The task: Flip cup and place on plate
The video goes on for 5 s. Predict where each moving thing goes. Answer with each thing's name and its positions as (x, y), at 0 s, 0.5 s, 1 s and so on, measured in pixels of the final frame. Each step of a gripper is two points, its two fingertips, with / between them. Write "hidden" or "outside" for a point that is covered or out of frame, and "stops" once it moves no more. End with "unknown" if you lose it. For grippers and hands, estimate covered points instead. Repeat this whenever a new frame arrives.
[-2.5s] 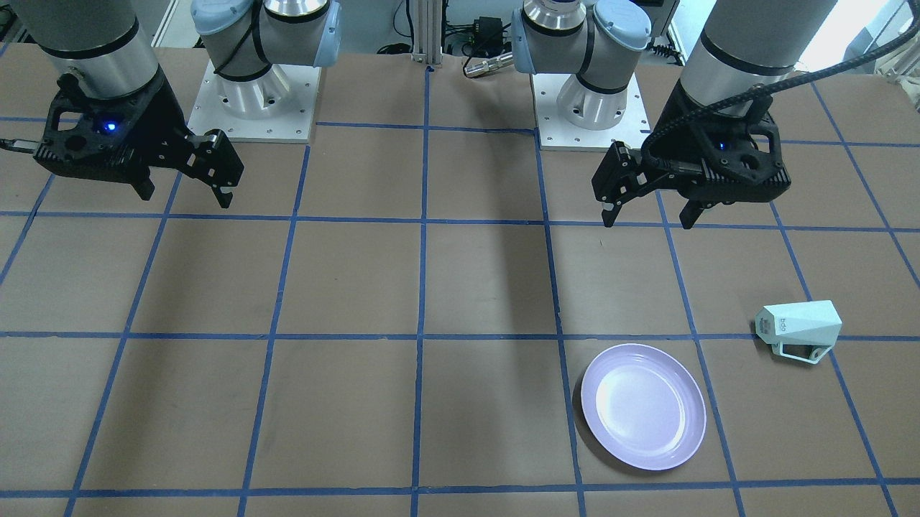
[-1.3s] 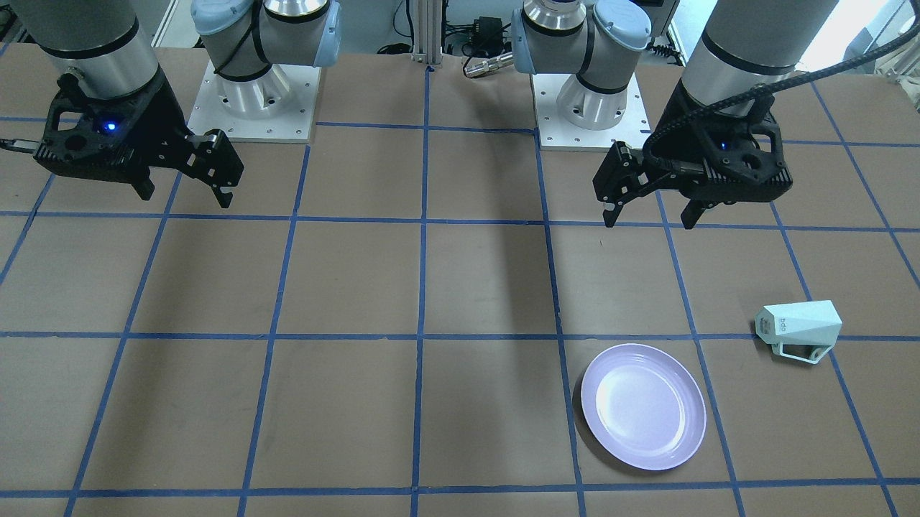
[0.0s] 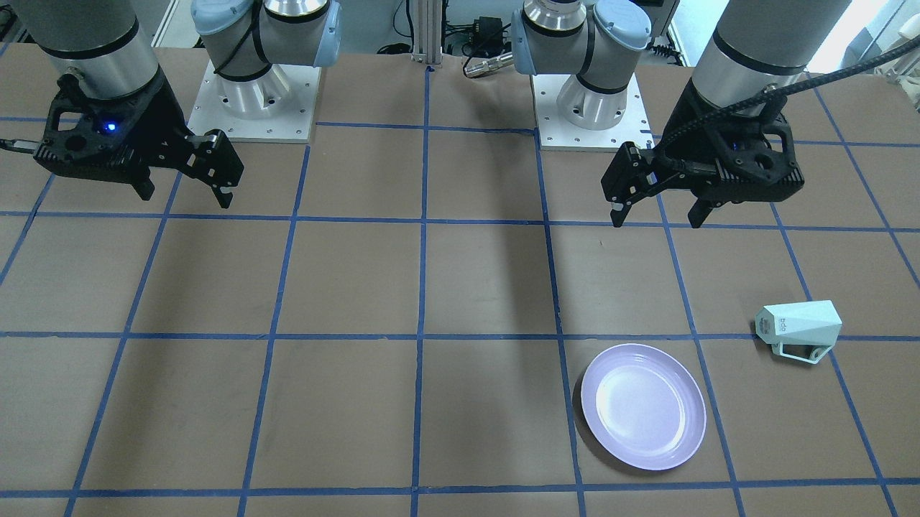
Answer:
robot's left gripper: (687, 224)/(617, 223) (696, 226)/(626, 226) (768, 224)/(700, 222) (851, 211)/(791, 204) (897, 217)/(849, 209) (911, 235)/(875, 226) outside/(899, 240) outside/(911, 254) (914, 287)/(899, 275) (888, 308)/(879, 295) (864, 315)/(861, 301)

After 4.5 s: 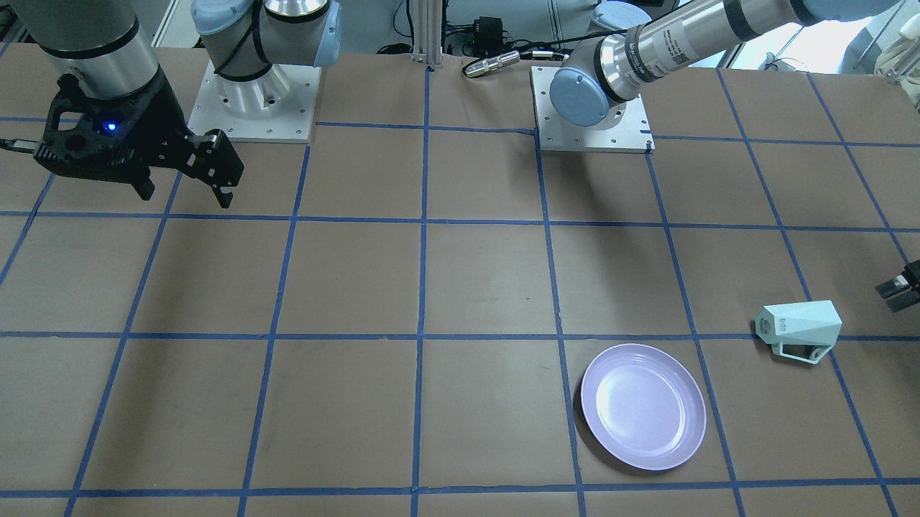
robot's left gripper: (890, 306)/(881, 293) (865, 315)/(862, 301) (850, 321)/(852, 306) (836, 325)/(842, 310) (821, 325)/(829, 309) (809, 327)/(816, 311) (804, 327)/(808, 315) (804, 323)/(805, 321) (808, 322)/(809, 320) (817, 319)/(817, 317) (814, 316)/(814, 315)

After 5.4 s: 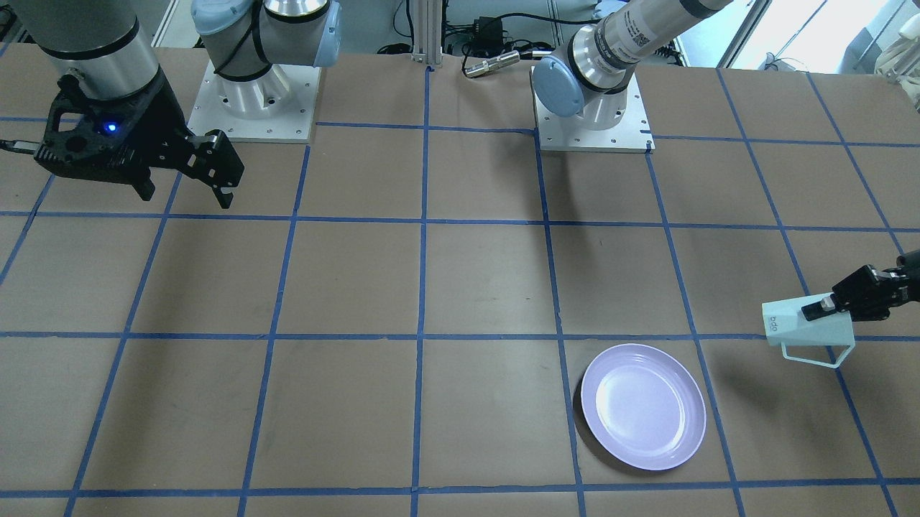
mint green faceted mug: (808, 327) (787, 333) (765, 355) (742, 379) (719, 401) (696, 407) (675, 411) (665, 405) (655, 400) stops
robot's left gripper: (804, 317)/(803, 316) (778, 323)/(776, 321) (754, 335)/(751, 334) (731, 359)/(728, 358) (693, 381)/(689, 379) (666, 390)/(662, 388) (648, 393)/(644, 392) (634, 390)/(630, 389) (628, 387)/(625, 386) (628, 387)/(623, 385) (651, 391)/(604, 372)

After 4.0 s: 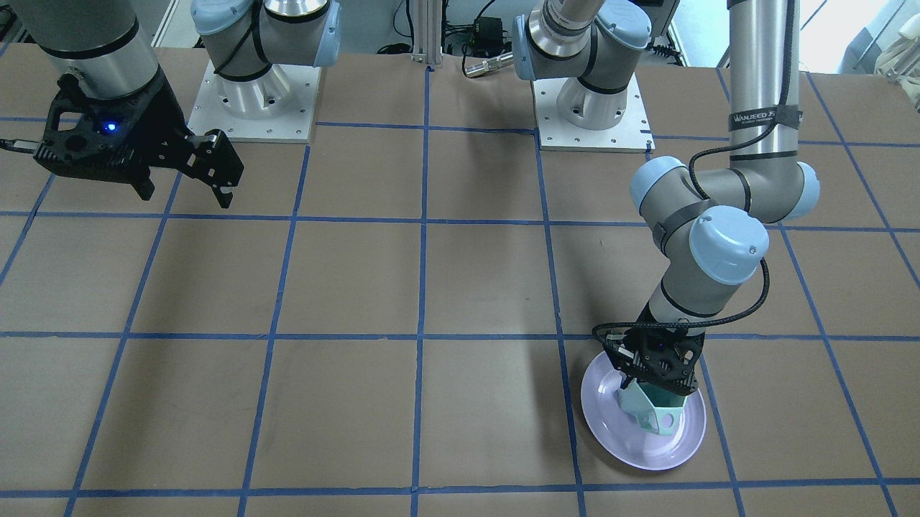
robot's left gripper: (628, 387)/(625, 386) (628, 387)/(622, 384) (653, 391)/(603, 371) (663, 390)/(607, 371) (680, 372)/(619, 356) (698, 309)/(633, 298) (708, 233)/(641, 229) (672, 211)/(600, 205) (669, 210)/(597, 204) (678, 217)/(606, 210) (684, 217)/(613, 210)

